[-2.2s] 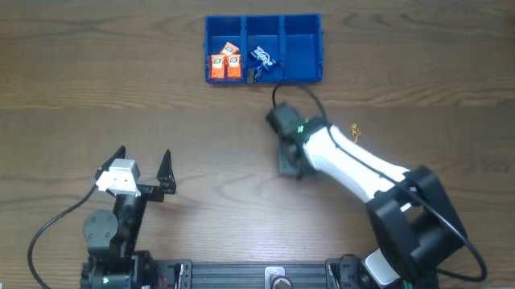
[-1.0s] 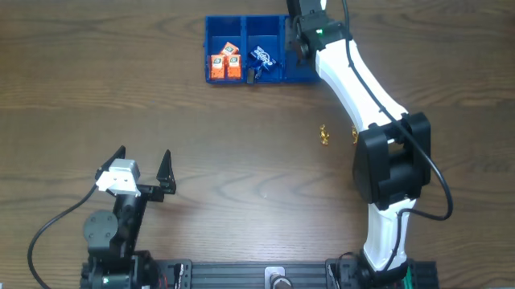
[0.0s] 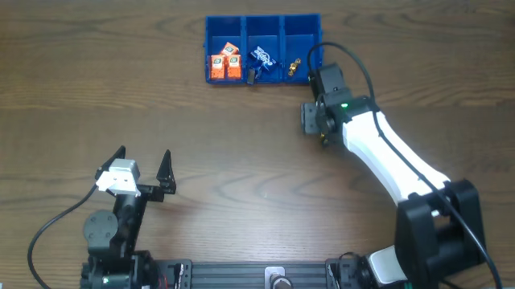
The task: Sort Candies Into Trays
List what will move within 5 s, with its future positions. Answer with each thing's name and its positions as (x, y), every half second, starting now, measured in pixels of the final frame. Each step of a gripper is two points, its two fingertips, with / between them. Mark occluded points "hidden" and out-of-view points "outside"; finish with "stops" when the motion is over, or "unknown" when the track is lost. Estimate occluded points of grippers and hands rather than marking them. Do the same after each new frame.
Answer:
gold-wrapped candy: (324, 135) hidden hidden hidden hidden hidden hidden hidden (299, 56) stops
robot's right gripper: (309, 115)/(334, 114) (311, 129)/(334, 128) (313, 130)/(334, 130) (320, 133)/(328, 133) (322, 133)/(327, 133) (313, 4)/(319, 4) (303, 22)/(308, 22) (293, 27)/(318, 25) (336, 85)/(364, 86) (336, 124)/(362, 125) (346, 127)/(370, 130)

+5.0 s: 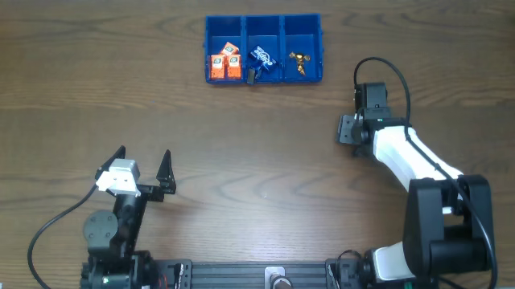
robot's right gripper: (346, 127)/(370, 130) (350, 130)/(361, 131) (352, 129)/(358, 130) (336, 34)/(342, 34) (306, 19)/(312, 18) (298, 21)/(317, 19) (297, 23)/(330, 20) (378, 69)/(432, 73) (361, 140)/(406, 142) (359, 148)/(403, 150) (359, 145)/(402, 146)

